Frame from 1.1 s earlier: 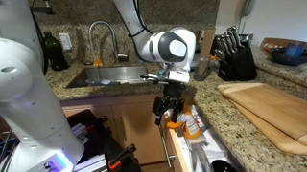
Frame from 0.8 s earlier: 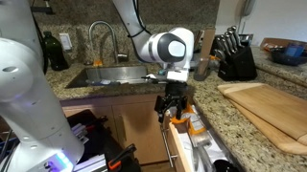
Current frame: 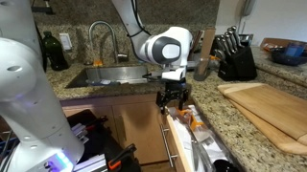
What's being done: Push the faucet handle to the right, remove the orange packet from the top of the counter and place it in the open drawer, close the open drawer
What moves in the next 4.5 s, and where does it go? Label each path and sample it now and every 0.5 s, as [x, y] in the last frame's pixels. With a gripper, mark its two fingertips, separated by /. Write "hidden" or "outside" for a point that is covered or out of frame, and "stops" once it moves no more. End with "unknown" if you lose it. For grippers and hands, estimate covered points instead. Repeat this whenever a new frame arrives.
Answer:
wooden drawer: [193, 145] [193, 145] [193, 145] [193, 145] [193, 145] [199, 144] [204, 143] [209, 142] [214, 141] [217, 141]
gripper: [164, 114]/[180, 110] [165, 108]/[180, 104] [156, 111]/[171, 109] [151, 112]/[166, 112] [147, 117]/[162, 118] [152, 117]/[167, 118] [170, 117]/[186, 115] [174, 118]/[190, 115] [164, 121]/[178, 118] [167, 127]/[182, 123]

